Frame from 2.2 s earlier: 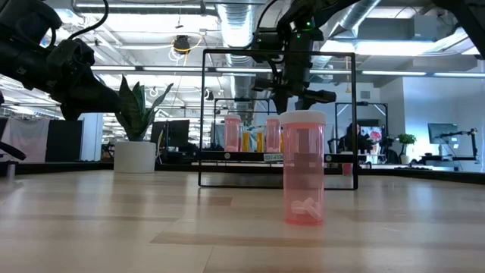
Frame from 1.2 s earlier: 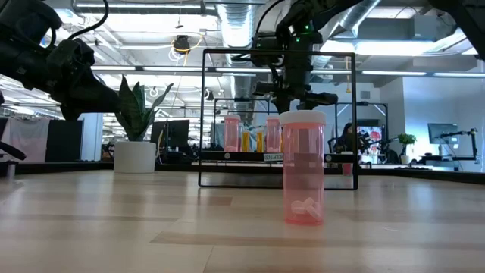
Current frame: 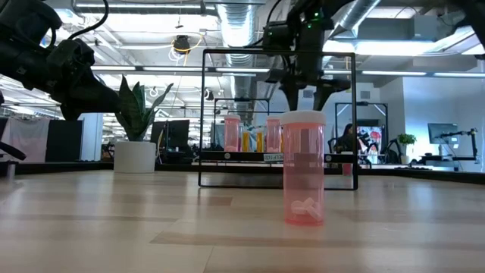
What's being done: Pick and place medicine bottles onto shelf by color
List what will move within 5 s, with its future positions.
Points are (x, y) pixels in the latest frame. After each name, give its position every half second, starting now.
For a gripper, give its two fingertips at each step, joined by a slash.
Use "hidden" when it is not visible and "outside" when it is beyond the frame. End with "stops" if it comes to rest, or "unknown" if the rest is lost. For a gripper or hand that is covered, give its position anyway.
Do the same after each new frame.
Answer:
green bottle with pink pills: (347, 164) (347, 164) (347, 164) (347, 164) (347, 164) (346, 163) (346, 160) (343, 152) (337, 140) (330, 128) (320, 126)
robot's right gripper: (293, 120)/(314, 122) (327, 123)/(349, 127) (343, 140)/(365, 143) (336, 145)/(357, 149) (332, 166)/(353, 170) (334, 165)/(352, 168) (337, 166)/(350, 168) (337, 151)/(348, 151) (339, 141)/(351, 141) (327, 126)/(340, 126) (311, 123)/(323, 124)

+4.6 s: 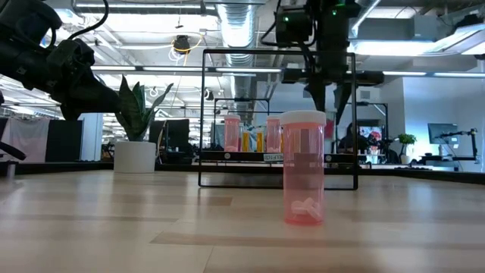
robot's right gripper: (323, 124)/(336, 124) (309, 122)/(322, 124) (299, 128)/(311, 129) (295, 134)/(307, 134) (294, 138)/(308, 138) (290, 138)/(312, 138) (291, 127)/(316, 128) (305, 95)/(330, 97) (384, 103)/(419, 104) (450, 116)/outside (461, 110)/outside

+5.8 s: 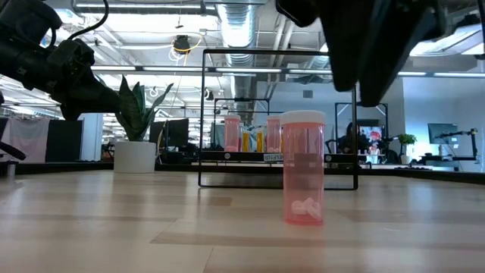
pink bottle with white cap: (303, 168) (303, 168) (290, 170) (295, 175) (231, 194) (240, 195) (234, 194) (229, 194) (239, 193) (251, 177) (204, 119)
robot's right gripper: (350, 96)/(376, 110) (303, 75)/(334, 110) (283, 137)/(317, 159) (285, 164)/(320, 178) (297, 166)/(327, 178) (234, 148)/(283, 161) (229, 164)/(281, 176) (232, 208)/(278, 217) (238, 207)/(269, 214) (237, 177)/(264, 183) (182, 94)/(205, 103)

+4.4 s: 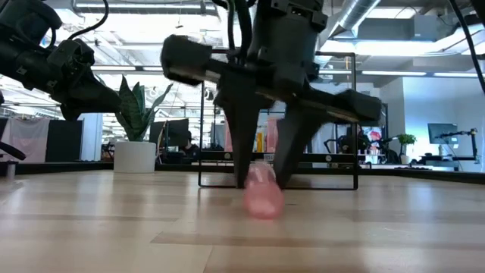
pink bottle with white cap: (262, 191) (204, 121) (204, 111) (211, 109) (248, 138) (257, 151) (262, 159) (262, 162) (259, 163) stops
robot's right gripper: (244, 189)/(273, 194) (188, 111)/(211, 119) (178, 70)/(200, 79) (193, 82)/(214, 88) (231, 111)/(249, 112) (243, 126)/(261, 125) (244, 136)/(261, 135) (244, 141)/(260, 139) (239, 142)/(264, 139) (237, 142)/(267, 138) (239, 139)/(272, 138)

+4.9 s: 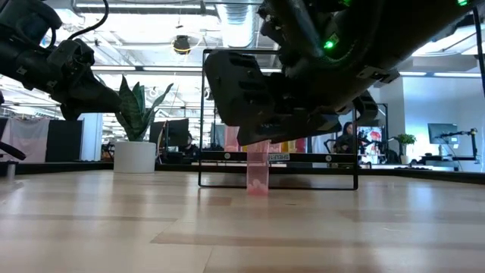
pink bottle with white cap: (258, 165) (258, 165) (258, 165) (258, 165) (258, 165) (258, 165) (258, 165) (258, 165) (258, 165) (271, 165) (298, 161)
robot's right gripper: (238, 140)/(269, 137) (237, 143)/(282, 146) (255, 133)/(317, 139) (256, 108)/(321, 116) (235, 119)/(297, 126) (226, 131)/(292, 138) (233, 150)/(295, 156) (235, 165)/(296, 172) (244, 166)/(287, 171) (254, 166)/(277, 169) (283, 169)/(310, 171)

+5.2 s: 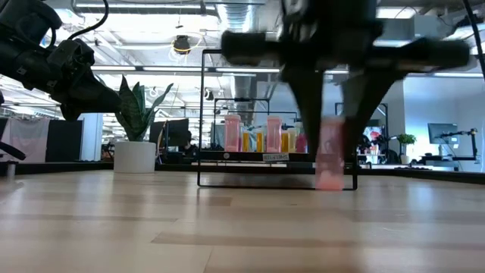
pink bottle with white cap: (331, 153) (388, 110) (421, 94) (416, 95) (356, 118) (327, 119) (318, 125) (312, 129) (311, 131) (310, 135) (308, 135)
robot's right gripper: (315, 160)/(341, 161) (371, 103)/(397, 102) (423, 104)/(448, 105) (406, 99)/(425, 99) (349, 123)/(364, 124) (315, 120)/(329, 122) (302, 128)/(317, 129) (306, 133)/(322, 134) (303, 139)/(319, 140) (301, 139)/(317, 140) (296, 139)/(319, 141)

